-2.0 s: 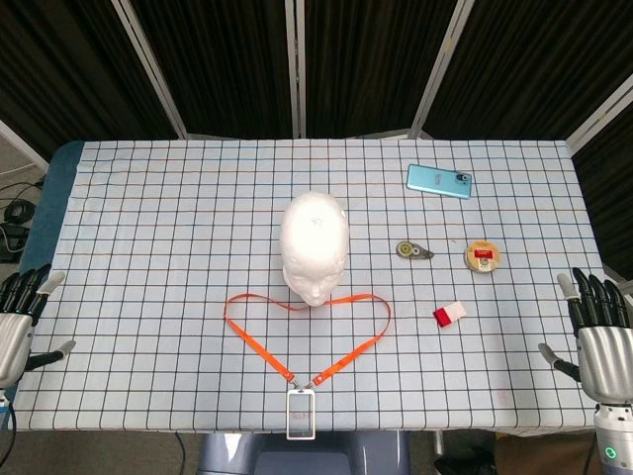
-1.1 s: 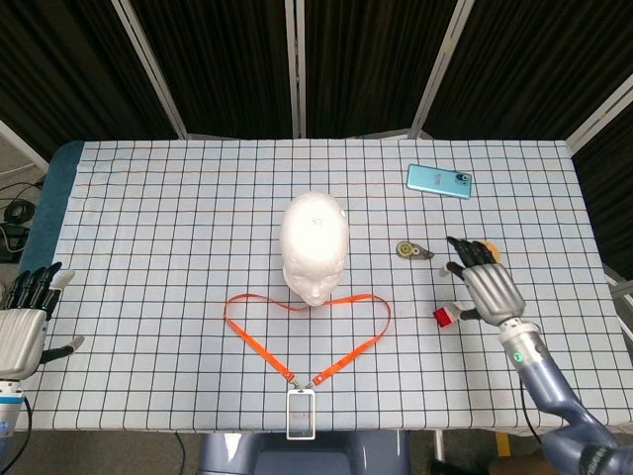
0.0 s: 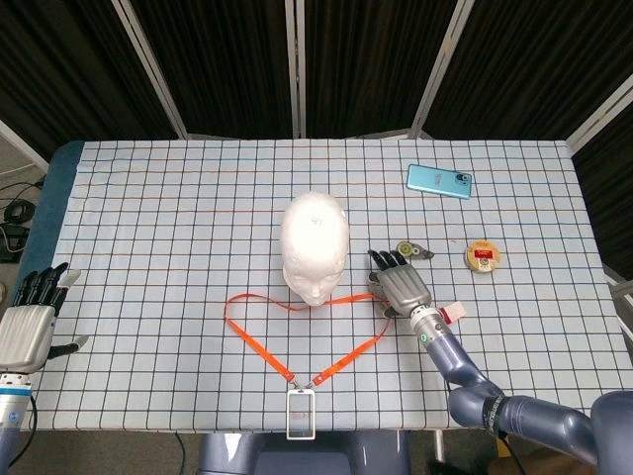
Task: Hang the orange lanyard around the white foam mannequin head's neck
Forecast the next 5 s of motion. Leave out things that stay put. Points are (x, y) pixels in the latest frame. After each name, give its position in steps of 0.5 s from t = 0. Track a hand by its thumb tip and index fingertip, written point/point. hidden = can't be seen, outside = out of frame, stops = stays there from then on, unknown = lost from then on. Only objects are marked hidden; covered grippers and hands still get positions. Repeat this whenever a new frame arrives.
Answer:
left robot hand: (87, 336)/(80, 271) (87, 335)/(80, 270) (91, 336)/(83, 270) (117, 328)/(113, 272) (193, 304)/(198, 282) (237, 296)/(242, 284) (258, 305)/(265, 296) (259, 299)/(263, 298) (253, 300)/(256, 300) (238, 301)/(241, 300) (229, 284)/(234, 283)
right robot hand: (377, 303)/(372, 293) (379, 302)/(374, 296) (379, 300)/(376, 298) (378, 297)/(375, 296) (381, 296)/(377, 295) (381, 295)/(378, 293) (381, 294)/(378, 293) (383, 295)/(380, 294) (382, 301)/(379, 300) (383, 310)/(380, 309) (384, 305)/(381, 303)

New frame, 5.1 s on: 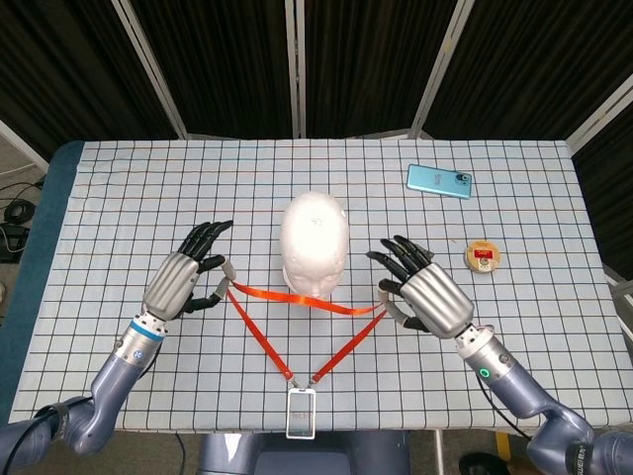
orange lanyard with badge holder: (305, 349) (314, 308) (320, 274) (318, 257) (320, 245) (327, 255) (326, 260) stops
left robot hand: (228, 280)/(232, 279) (236, 252)/(240, 251) (246, 225)/(250, 225) (238, 207)/(242, 207) (242, 202)/(246, 201) (250, 221)/(236, 153) (209, 233)/(198, 163) (140, 279)/(130, 209) (103, 314)/(90, 243) (106, 311)/(94, 242) (109, 313)/(97, 242)
right robot hand: (385, 304)/(382, 302) (388, 264)/(385, 262) (390, 228)/(387, 226) (393, 198)/(390, 196) (394, 178)/(392, 176) (394, 193)/(398, 138) (426, 205)/(429, 140) (459, 266)/(440, 224) (413, 328)/(380, 297) (365, 336)/(334, 309) (360, 338)/(333, 314)

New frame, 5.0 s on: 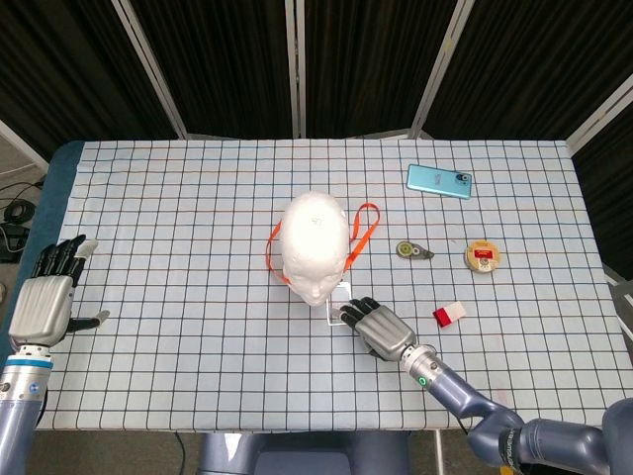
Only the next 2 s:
orange lanyard with badge holder: (326, 260) (328, 273) (330, 298) (333, 318) (335, 323)
right robot hand: (360, 336)/(333, 313) (363, 354)/(334, 333) (371, 389)/(337, 371) (383, 413)/(345, 395) (421, 386)/(383, 359)

